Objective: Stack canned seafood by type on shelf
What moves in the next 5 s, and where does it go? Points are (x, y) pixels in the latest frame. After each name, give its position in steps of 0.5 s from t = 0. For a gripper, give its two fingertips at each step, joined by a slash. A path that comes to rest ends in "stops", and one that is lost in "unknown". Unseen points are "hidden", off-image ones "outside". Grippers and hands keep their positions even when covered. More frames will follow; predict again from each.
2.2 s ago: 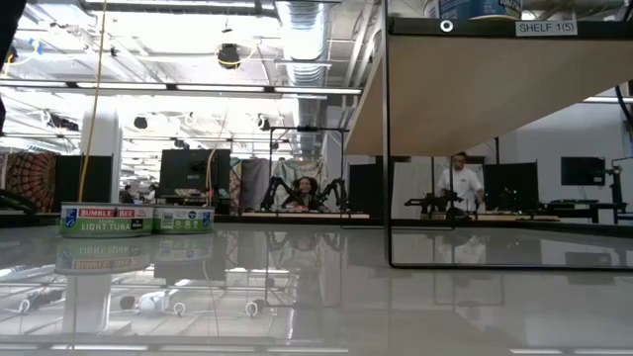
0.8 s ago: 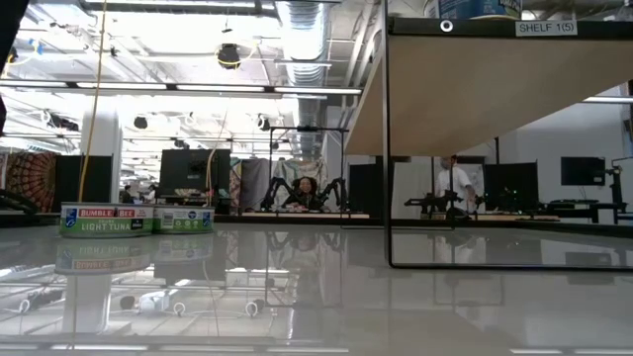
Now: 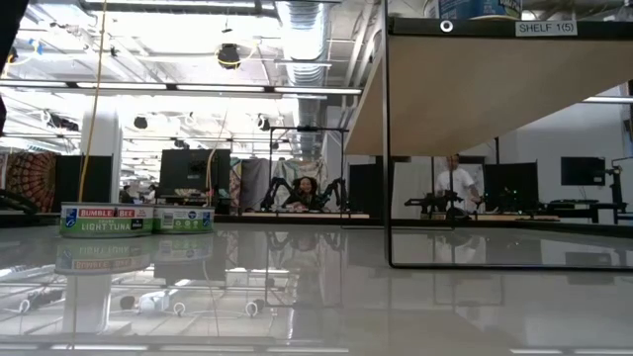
robot's left gripper: outside outside outside outside outside outside outside outside (277, 35)/(274, 25) (264, 60)/(263, 56) (246, 103)/(250, 106)
robot's right gripper: outside outside outside outside outside outside outside outside outside (540, 3)/(533, 26) (531, 36)/(528, 47)

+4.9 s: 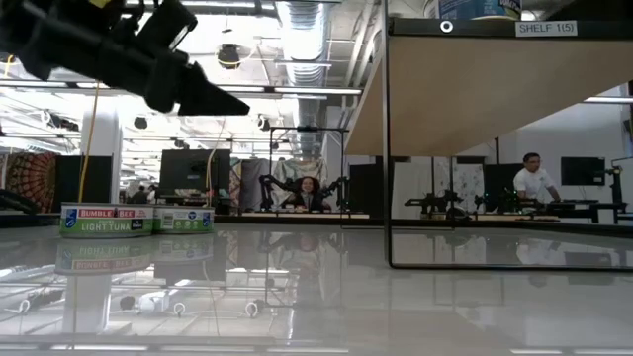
green-label tuna can: (107, 220) (107, 220) (107, 220) (107, 220) (107, 220) (107, 220) (110, 194) (122, 194) (128, 194) (116, 194) (126, 178)
robot's left gripper: (245, 102)/(248, 105) (247, 107)/(253, 108) (211, 111)/(210, 114) (132, 138)/(114, 145) (99, 189)/(78, 211) (85, 205)/(76, 215) (58, 237)/(58, 237) (120, 158)/(120, 158) (135, 97)/(108, 85) (154, 134)/(110, 129) (133, 175)/(94, 177)
robot's right gripper: (531, 43)/(529, 53) (532, 12)/(529, 31) (534, 12)/(530, 32) (533, 12)/(529, 31) (531, 9)/(529, 28) stops

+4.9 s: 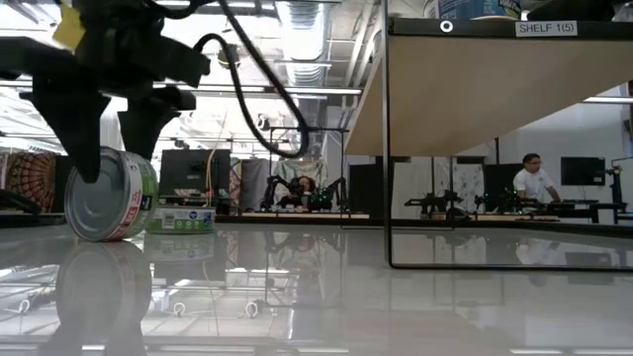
green-label tuna can: (111, 194) (185, 114) (259, 34) (303, 2) (326, 1) (354, 2) (381, 5) (384, 13) (392, 11) stops
robot's left gripper: (135, 173)/(90, 175) (106, 161)/(83, 158) (243, 22)/(244, 9) outside outside outside outside (396, 10)/outside (398, 13)/outside (399, 15)/outside (400, 12)/outside
robot's right gripper: (531, 6)/(528, 27) (532, 6)/(528, 27) (540, 9)/(532, 32) (537, 10)/(531, 33) (537, 1)/(530, 27) outside/(529, 3) outside stops

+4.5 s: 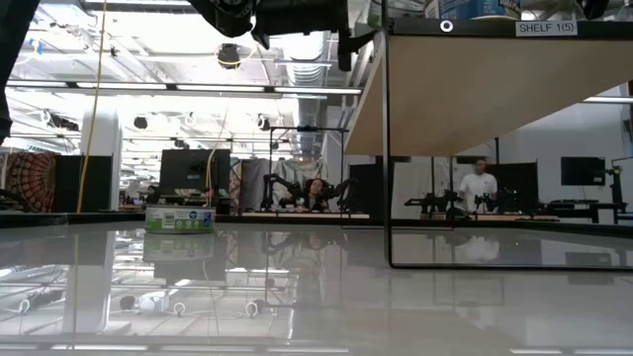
green-label tuna can: (395, 12) (393, 13) (391, 13) (390, 25) (395, 24) (399, 22) stops
robot's left gripper: (399, 15)/outside (400, 12)/outside (388, 34)/(394, 1) (372, 33)/(381, 1) (361, 13)/outside (367, 37)/(378, 11) (372, 25)/outside (373, 28)/outside outside (265, 76)/(263, 65) (220, 154)/(221, 153)

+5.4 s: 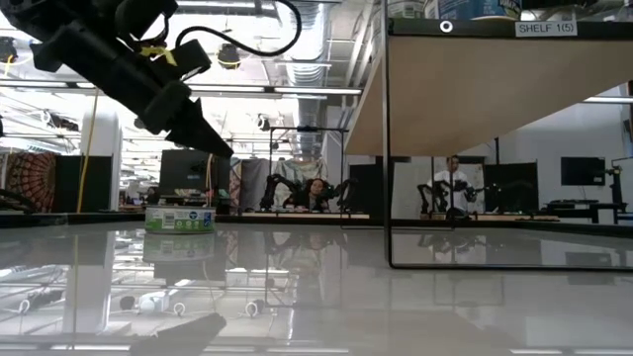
green-label tuna can: (180, 220) (180, 220) (180, 220) (180, 220) (180, 220) (180, 214) (183, 203) (193, 218) (193, 223) (196, 223) (202, 221)
robot's left gripper: (227, 147)/(231, 150) (232, 144)/(238, 145) (205, 173)/(201, 176) (176, 166)/(164, 178) (170, 200)/(161, 216) (165, 215)/(164, 216) (159, 226)/(159, 226) (163, 178)/(163, 179) (162, 159)/(131, 167) (170, 207)/(145, 231) (171, 220)/(170, 221)

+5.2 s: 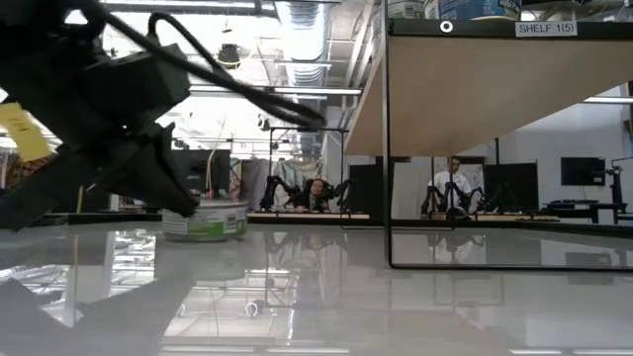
green-label tuna can: (205, 221) (204, 197) (195, 233) (195, 233) (218, 224) (249, 197) (251, 199) (251, 199) (251, 199) (255, 200) (244, 202)
robot's left gripper: (167, 233)/(167, 234) (159, 236)/(159, 236) (179, 128)/(163, 132) (211, 188)/(210, 184) (205, 228)/(206, 227) (188, 217)/(188, 217) (200, 159)/(203, 155) (210, 151)/(227, 125) (236, 158)/(262, 150) (242, 178)/(276, 177) (204, 188)/(231, 196)
robot's right gripper: outside/(507, 14) outside/(507, 14) outside/(506, 13) outside/(506, 3) outside outside outside outside outside outside outside

